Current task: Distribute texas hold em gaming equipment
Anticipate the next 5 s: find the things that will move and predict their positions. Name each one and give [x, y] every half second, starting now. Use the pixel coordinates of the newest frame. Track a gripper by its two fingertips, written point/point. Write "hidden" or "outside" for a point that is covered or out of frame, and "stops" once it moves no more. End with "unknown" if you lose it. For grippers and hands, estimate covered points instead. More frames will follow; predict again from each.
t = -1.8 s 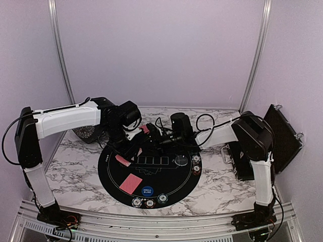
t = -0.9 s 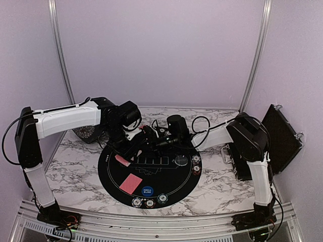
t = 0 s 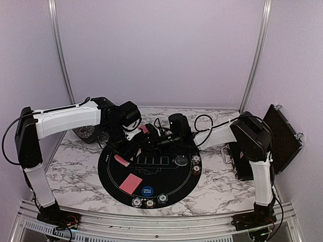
red-backed playing card: [129, 153] [129, 152] [131, 151] [131, 151] [131, 151] [131, 151] [131, 151] [134, 149] [142, 144] [154, 143] [166, 149]
right gripper: [135, 145]/[138, 148] [136, 144]/[139, 147] [139, 142]/[143, 146] [139, 142]/[143, 146] [139, 142]/[143, 146] [138, 142]/[142, 146] [139, 142]/[142, 146] [143, 141]/[145, 143] [152, 138]/[153, 140] [164, 138]/[164, 139] [175, 144]/[176, 145]

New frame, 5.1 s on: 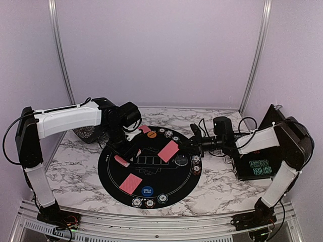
red-backed playing card: [169, 151] [176, 162] [179, 170] [180, 174] stops
right gripper: [178, 146]/[179, 148] [184, 156]/[185, 158] [188, 165]/[188, 166] [189, 168]/[189, 170] [188, 165]/[191, 168] [190, 160]/[195, 164] [185, 156]/[190, 160] [178, 159]/[185, 162] stops

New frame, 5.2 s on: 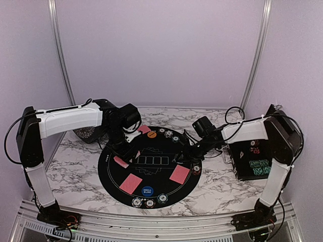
red-backed playing card: [127, 155] [127, 155] [128, 154] [129, 152] [129, 152] [129, 153] [129, 153] [129, 153] [130, 152] [131, 151] [133, 149]
right gripper: [176, 160]/[182, 162] [170, 149]/[174, 153] [165, 138]/[167, 145] [158, 141]/[161, 147] [150, 142]/[153, 148] [142, 143]/[146, 148] [135, 144]/[139, 148] [132, 147]/[136, 150] [133, 146]/[137, 149] [138, 142]/[141, 146] [140, 141]/[144, 145]

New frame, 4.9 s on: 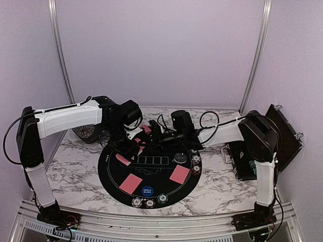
red-backed playing card: [133, 149] [134, 149] [135, 148] [138, 146] [143, 143] [148, 141] [144, 154] [140, 166] [135, 175] [134, 178] [133, 180]
right gripper: [140, 141]/[143, 145] [142, 141]/[145, 145] [143, 142]/[144, 144] [146, 140]/[147, 141] [152, 138]/[152, 139] [157, 136]/[157, 138] [151, 149]/[152, 150] [146, 161]/[147, 162] [141, 170]/[142, 171] [140, 173]/[141, 175] [140, 175]/[141, 177]

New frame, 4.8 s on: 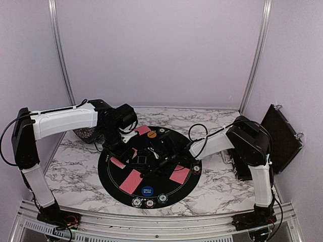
right gripper: [140, 175]/[140, 176] [140, 176]/[141, 178] [140, 176]/[142, 179] [139, 178]/[142, 181] [138, 178]/[142, 181] [137, 175]/[142, 178] [137, 165]/[141, 169] [137, 156]/[141, 160] [136, 150]/[139, 154] [132, 149]/[136, 153] [128, 149]/[133, 153]

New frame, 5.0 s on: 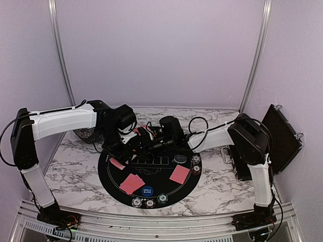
deck of red-backed cards: [123, 158] [123, 158] [123, 158] [123, 157] [123, 157] [123, 157] [123, 157] [123, 157] [121, 157] [117, 156] [116, 154]
red-backed playing card: [123, 157] [123, 157] [123, 156] [125, 154] [126, 153] [127, 153] [127, 152] [130, 151] [135, 145] [142, 131] [144, 123]
left gripper: [124, 161]/[127, 165] [124, 161]/[127, 165] [124, 161]/[127, 165] [124, 160]/[127, 164] [124, 160]/[127, 164] [124, 160]/[127, 164] [124, 160]/[127, 164] [124, 160]/[126, 164] [122, 160]/[125, 164] [119, 159]/[121, 163] [118, 157]/[120, 161]
right gripper: [128, 149]/[133, 153] [128, 149]/[133, 153] [130, 147]/[134, 151] [133, 146]/[136, 150] [134, 146]/[138, 150] [135, 145]/[138, 149] [135, 145]/[138, 148] [138, 144]/[140, 146] [144, 139]/[145, 140] [151, 127]/[151, 128] [151, 119]/[151, 120]

